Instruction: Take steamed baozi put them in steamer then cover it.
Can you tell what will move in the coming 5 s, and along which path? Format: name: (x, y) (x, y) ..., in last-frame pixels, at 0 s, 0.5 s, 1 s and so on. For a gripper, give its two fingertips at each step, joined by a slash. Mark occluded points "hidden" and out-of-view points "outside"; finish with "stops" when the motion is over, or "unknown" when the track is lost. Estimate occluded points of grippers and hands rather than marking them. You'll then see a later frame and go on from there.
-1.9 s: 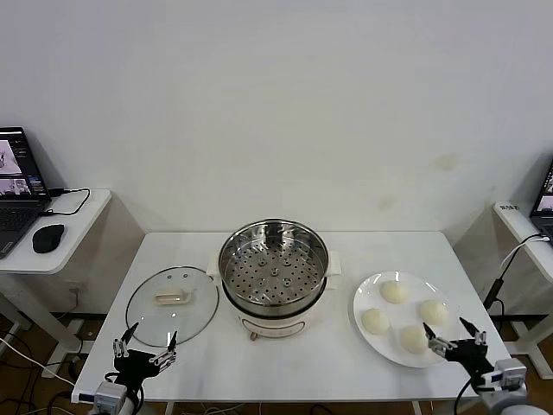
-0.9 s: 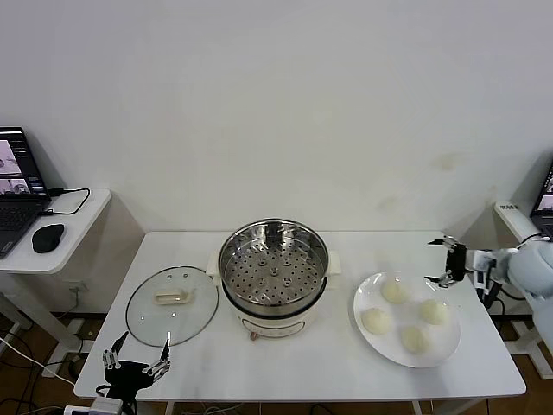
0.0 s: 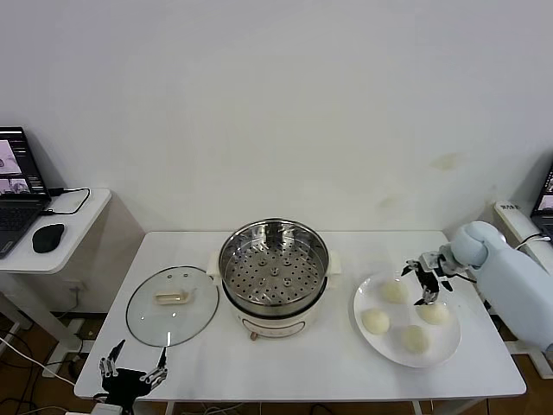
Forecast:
white baozi: (394, 291) (394, 291) (395, 291) (395, 286) (384, 256) (339, 215) (298, 210) (282, 224) (275, 238) (275, 240) (275, 243)
robot's left gripper: (125, 340)/(165, 347) (127, 345)/(167, 352) (127, 347)/(167, 354) (128, 346)/(168, 353) (127, 341)/(167, 348) (118, 338)/(159, 343) (117, 344)/(158, 349) (121, 348)/(161, 353) (121, 352)/(161, 357) (123, 351)/(163, 356) (126, 349)/(165, 355)
robot's right gripper: (401, 280)/(412, 307) (397, 278)/(406, 305) (395, 282)/(402, 305) (395, 278)/(400, 296) (376, 229)/(382, 248) (318, 194)/(329, 212) (280, 209)/(299, 221) (269, 226)/(289, 234) (267, 237)/(287, 244) (265, 241)/(285, 249) (262, 225)/(289, 241)

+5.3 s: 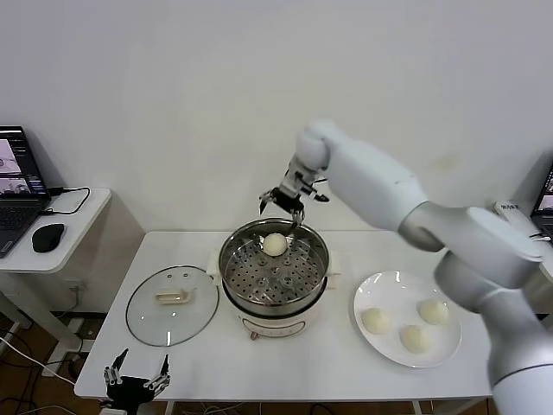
white baozi: (376, 321) (376, 321) (376, 321) (376, 321) (376, 321) (376, 321) (376, 320) (376, 320) (368, 279) (357, 232) (287, 230)
robot's left gripper: (128, 348)/(167, 354) (136, 340)/(176, 348) (139, 342)/(179, 351) (137, 344)/(177, 353) (138, 347)/(177, 356) (138, 349)/(177, 358) (138, 351)/(177, 359) (141, 350)/(179, 359) (141, 339)/(180, 348) (142, 330)/(182, 339) (139, 326)/(179, 334)
robot's right gripper: (274, 196)/(297, 220) (351, 199)/(360, 230) (388, 257)/(393, 288) (385, 292)/(391, 323) (380, 303)/(387, 333) (375, 306)/(383, 336) (374, 308)/(381, 337) (379, 307)/(384, 329) (388, 260)/(393, 283) (338, 218)/(343, 240) (275, 228)/(281, 249)

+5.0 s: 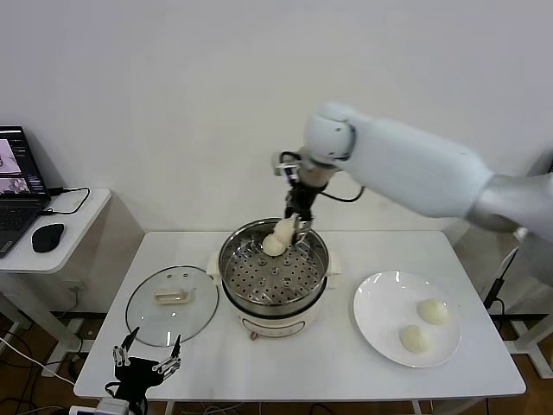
white baozi: (287, 230) (253, 253) (245, 267) (245, 272) stops
robot's left gripper: (139, 326)/(179, 334) (141, 322)/(181, 330) (141, 322)/(181, 329) (142, 321)/(182, 328) (143, 322)/(182, 329) (143, 329)/(182, 336) (143, 333)/(182, 341) (145, 333)/(184, 341) stops
robot's right gripper: (275, 228)/(281, 249) (250, 250)/(255, 270) (246, 261)/(249, 281) (251, 246)/(255, 274) (310, 220)/(318, 250) (385, 249)/(394, 281) (412, 292)/(422, 324) (413, 317)/(423, 349) (413, 324)/(423, 356) (414, 327)/(423, 358) (418, 328)/(424, 350)

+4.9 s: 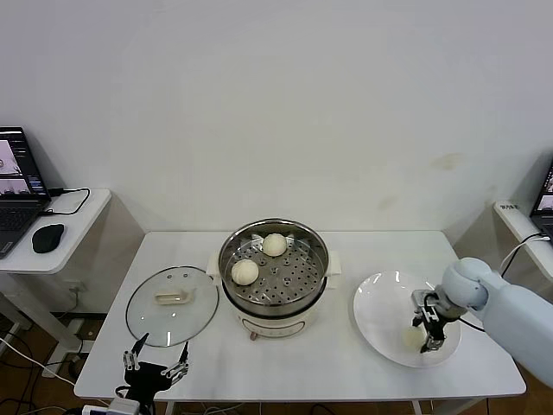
white baozi: (416, 339) (410, 314) (376, 266) (334, 244) (295, 242) (278, 259) (274, 273) (272, 285) (272, 290) stops
robot's left gripper: (148, 333)/(187, 341) (144, 329)/(183, 337) (137, 328)/(177, 334) (128, 327)/(169, 332) (131, 326)/(171, 331) (130, 326)/(170, 330) (132, 326)/(172, 330) (133, 327)/(173, 331) (137, 325)/(176, 330) (141, 324)/(180, 330) (144, 331)/(183, 338)
robot's right gripper: (417, 329)/(424, 352) (411, 304)/(416, 324) (366, 247)/(372, 264) (308, 216)/(320, 231) (279, 238)/(297, 248) (267, 262)/(287, 266) (262, 284)/(282, 285) (261, 291)/(285, 293) (259, 264)/(293, 271) (308, 212)/(332, 240) (394, 230)/(405, 261)

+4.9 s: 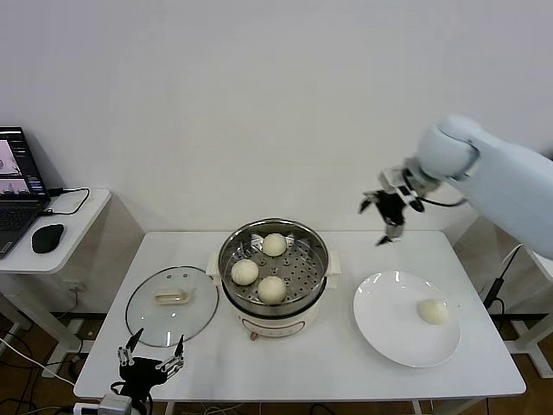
white baozi: (434, 311) (434, 311) (434, 311) (433, 311) (432, 311) (431, 309) (432, 297) (410, 277) (352, 244) (321, 238) (307, 251)
robot's left gripper: (143, 328)/(182, 335) (142, 337)/(181, 344) (140, 343)/(180, 350) (141, 344)/(180, 351) (142, 344)/(180, 351) (143, 345)/(181, 352) (145, 343)/(183, 350) (140, 333)/(179, 340) (129, 324)/(170, 330) (129, 320)/(170, 326) (129, 318)/(170, 324)
robot's right gripper: (379, 221)/(392, 253) (426, 268)/(435, 299) (432, 292)/(439, 322) (432, 294)/(439, 323) (434, 298)/(441, 327) (430, 298)/(435, 325) (434, 295)/(438, 316) (408, 256)/(412, 277) (343, 222)/(348, 243) (301, 233)/(307, 253) (298, 247)/(303, 266)

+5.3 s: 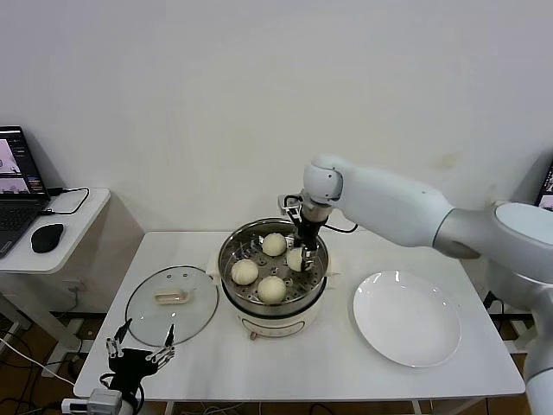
robot's left gripper: (131, 318)/(172, 324) (134, 318)/(175, 324) (138, 319)/(179, 325) (153, 311)/(193, 320) (149, 302)/(188, 314) (148, 288)/(178, 307) (153, 293)/(164, 315) (156, 283)/(163, 305) (161, 277)/(166, 298) (162, 273)/(166, 295) (161, 269)/(166, 290)
robot's right gripper: (299, 254)/(305, 272) (300, 246)/(306, 272) (309, 213)/(309, 243) (351, 183)/(333, 212) (424, 199)/(390, 211) (473, 257)/(437, 255) (486, 278)/(450, 271) (489, 287)/(453, 278) (493, 291)/(458, 282) (495, 295)/(460, 285) (491, 301)/(456, 291)

